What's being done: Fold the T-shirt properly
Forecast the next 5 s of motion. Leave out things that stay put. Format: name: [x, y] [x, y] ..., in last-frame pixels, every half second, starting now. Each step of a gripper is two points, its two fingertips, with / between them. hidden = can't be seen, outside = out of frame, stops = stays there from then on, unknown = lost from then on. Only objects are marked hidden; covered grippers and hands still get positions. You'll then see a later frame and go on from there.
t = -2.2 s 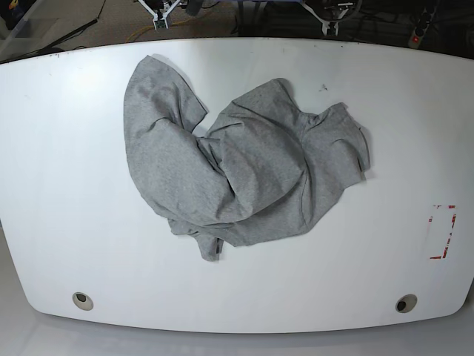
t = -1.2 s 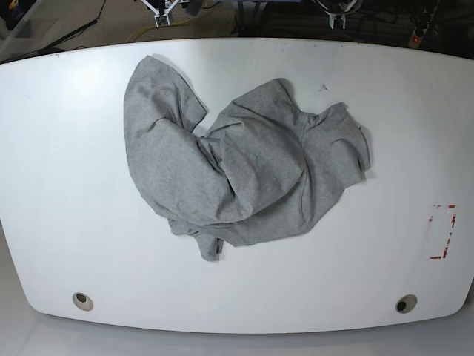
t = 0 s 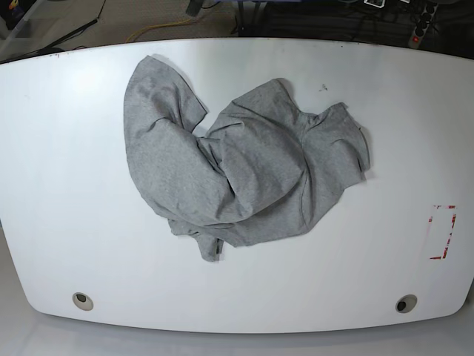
grey T-shirt: [236, 159] [236, 159] [236, 159] [236, 159] [236, 159] [236, 159] [238, 160] [251, 156] [256, 155] [253, 162] [252, 169]
robot's left gripper: [381, 13]/[350, 3] [387, 40]/[356, 35] [350, 80]/[321, 69] [342, 102]/[313, 100] [362, 107]/[333, 113] [351, 133]/[323, 138] [335, 146]/[335, 146] [356, 143]/[355, 143] [356, 146]/[355, 146] [373, 170]/[372, 170] [375, 220]/[374, 219]
robot's right gripper: outside [176, 16]/[159, 17] [165, 60]/[147, 62] [166, 88]/[148, 93] [165, 94]/[147, 101] [164, 122]/[146, 129] [146, 181]/[127, 187] [154, 199]/[131, 201] [180, 199]/[162, 198] [154, 219]/[153, 219] [146, 265]/[146, 265]

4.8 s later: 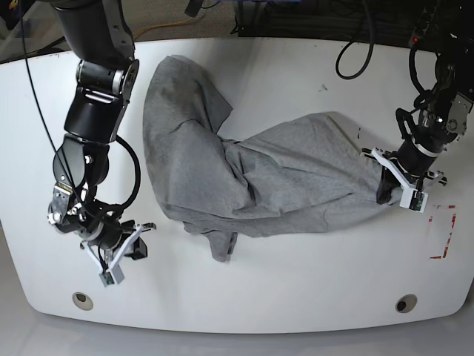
grey T-shirt: [250, 169] [253, 169] [253, 168] [253, 166] [252, 175] [250, 200] [292, 291] [326, 311] [280, 254] [267, 210] [261, 178]
robot's left gripper: [382, 211]/[381, 211] [366, 203]/[365, 203] [361, 182]/[360, 182] [361, 179]/[360, 179] [376, 196]/[375, 195] [400, 249]/[399, 249] [461, 342]/[460, 342] outside [397, 243]/[396, 243] [362, 144]/[361, 144] [348, 103]/[348, 103]
robot's right gripper: [142, 256]/[142, 256] [167, 219]/[146, 222] [187, 208]/[163, 209] [176, 207]/[176, 207] [165, 225]/[165, 225] [160, 284]/[159, 284] outside outside [112, 280]/[111, 280] [98, 185]/[98, 185] [103, 143]/[103, 143]

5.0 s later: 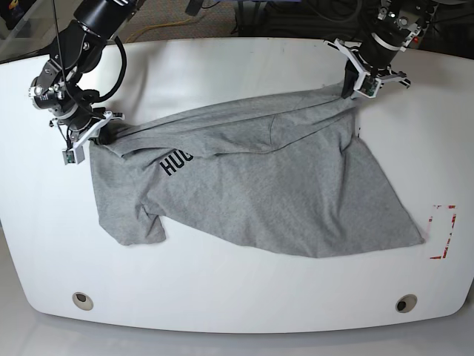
grey T-shirt: [261, 178] [261, 172] [261, 171] [262, 172] [262, 172] [263, 170] stops
robot's left gripper: [348, 103]/[348, 103] [339, 100]/[338, 99] [338, 102]/[337, 101] [342, 111]/[341, 111] [342, 115]/[328, 109] [413, 157]/[375, 163] [457, 190]/[432, 211] [425, 198]/[402, 214] [398, 208]/[379, 220] [382, 206]/[382, 207] [386, 215]/[385, 215]
robot's right gripper: [103, 143]/[103, 143] [111, 136]/[87, 133] [95, 148]/[75, 138] [110, 161]/[98, 153] [120, 163]/[119, 162] [119, 165]/[118, 164] [119, 166]/[118, 165] [121, 165]/[120, 165] [125, 165]/[124, 165] [125, 165]/[123, 164] [115, 198]/[114, 198]

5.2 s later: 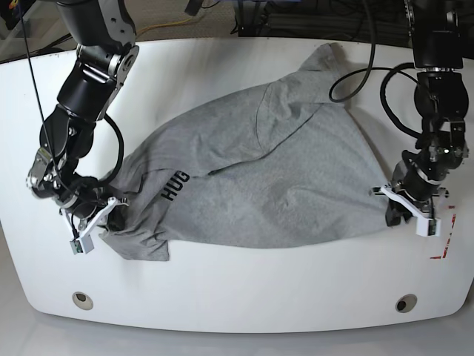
grey T-shirt: [264, 169] [255, 203] [254, 227] [280, 190] [292, 159] [295, 157] [298, 154] [298, 154] [298, 154] [298, 153] [300, 150]
robot's left gripper: [393, 229]/[393, 229] outside [433, 271]/[433, 271] [413, 148]/[413, 148] [427, 103]/[426, 103] [415, 135]/[379, 125] [440, 211]/[406, 205] [426, 227]/[397, 223] [411, 216]/[385, 216] [392, 205]/[370, 204] [406, 163]/[405, 163]
robot's right gripper: [117, 229]/[116, 229] [91, 323]/[89, 323] [93, 260]/[91, 260] [119, 151]/[118, 151] [124, 131]/[123, 131] [135, 135]/[134, 135] [140, 144]/[138, 144] [141, 142]/[140, 142] [141, 142]/[140, 142] [141, 142]/[140, 142] [146, 141]/[145, 141]

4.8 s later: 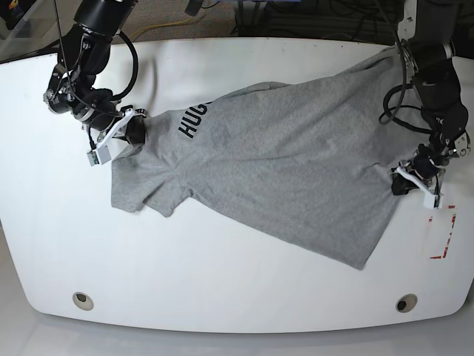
grey T-shirt: [299, 151] [302, 147] [306, 143] [308, 139] [308, 139] [308, 139] [309, 139] [308, 152] [293, 236] [270, 316] [273, 261]
robot's left gripper: [398, 179]/[397, 179] [413, 135]/[413, 135] [425, 164]/[394, 161] [430, 172]/[401, 171] [424, 191]/[397, 195] [400, 199]/[376, 199] [386, 203]/[385, 203] [404, 237]/[403, 237] [458, 336]/[456, 336] outside [448, 289]/[447, 289]
robot's right gripper: [141, 142]/[140, 142] [147, 142]/[146, 142] [147, 143]/[146, 143] [148, 143]/[146, 143] [150, 147]/[149, 147] [150, 147]/[149, 147] [150, 148]/[149, 148] [132, 189]/[131, 189] [105, 308]/[104, 309] outside [82, 282]/[81, 282]

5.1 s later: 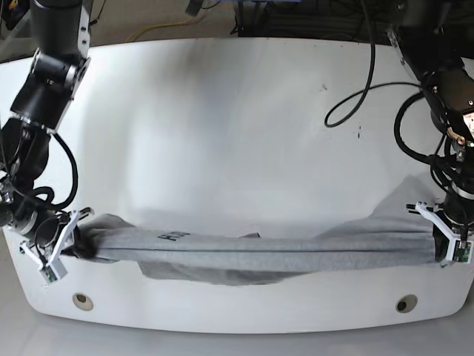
grey T-shirt: [274, 246] [261, 197] [264, 209] [276, 260] [289, 311] [266, 273] [243, 235] [227, 199] [237, 173] [248, 152] [256, 144]
robot's left gripper: [447, 266]/[446, 266] [416, 178]/[415, 178] [382, 160]/[381, 159] [402, 277]/[401, 277] outside outside [440, 309]/[439, 309] [393, 199]/[392, 198] [405, 142]/[404, 142] [417, 94]/[416, 94] [422, 114]/[421, 113]
robot's right gripper: [85, 254]/[84, 254] [109, 152]/[108, 152] [123, 117]/[122, 117] [97, 223]/[96, 223] outside outside [68, 293]/[67, 293] [85, 189]/[85, 189] [109, 117]/[108, 117] [119, 77]/[119, 77] [124, 101]/[123, 101]

